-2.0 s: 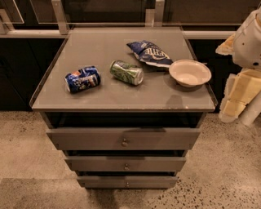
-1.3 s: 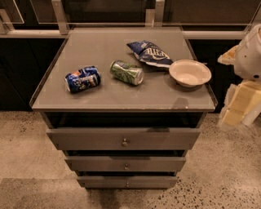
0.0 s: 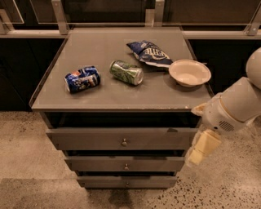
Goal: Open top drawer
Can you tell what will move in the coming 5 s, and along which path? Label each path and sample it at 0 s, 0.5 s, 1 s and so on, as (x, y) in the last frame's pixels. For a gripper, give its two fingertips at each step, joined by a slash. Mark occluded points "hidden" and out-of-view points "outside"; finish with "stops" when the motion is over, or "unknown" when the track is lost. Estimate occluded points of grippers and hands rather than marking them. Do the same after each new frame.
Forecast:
robot gripper: (192, 111)/(190, 164) (189, 120)/(180, 169) (186, 129)/(170, 174) (181, 121)/(165, 166) (176, 118)/(161, 163) (171, 119)/(157, 162) (166, 119)/(153, 162) (164, 119)/(152, 162) (161, 120)/(152, 165) (160, 124)/(156, 173) (160, 125)/(157, 176)

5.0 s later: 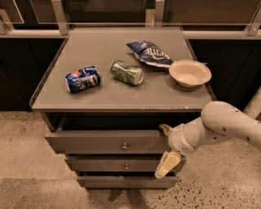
gray drawer with metal knob: (124, 121) (123, 124) (123, 126) (122, 131) (123, 135) (123, 135) (123, 135) (123, 138) (122, 142) (123, 145) (123, 150)
robot gripper: (160, 125)/(157, 176) (160, 129)/(159, 179) (160, 131)/(159, 181) (162, 136)/(161, 187) (164, 140)/(163, 191) (160, 139)/(159, 187) (157, 137)/(155, 183) (158, 141)/(158, 187) (159, 147)/(161, 193) (162, 151)/(164, 202) (162, 156)/(166, 206)

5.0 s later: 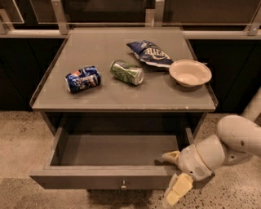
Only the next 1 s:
gray drawer with metal knob: (123, 150) (123, 153) (122, 159)
robot gripper: (162, 156)/(166, 206) (168, 159)/(172, 207) (172, 155)/(175, 207)

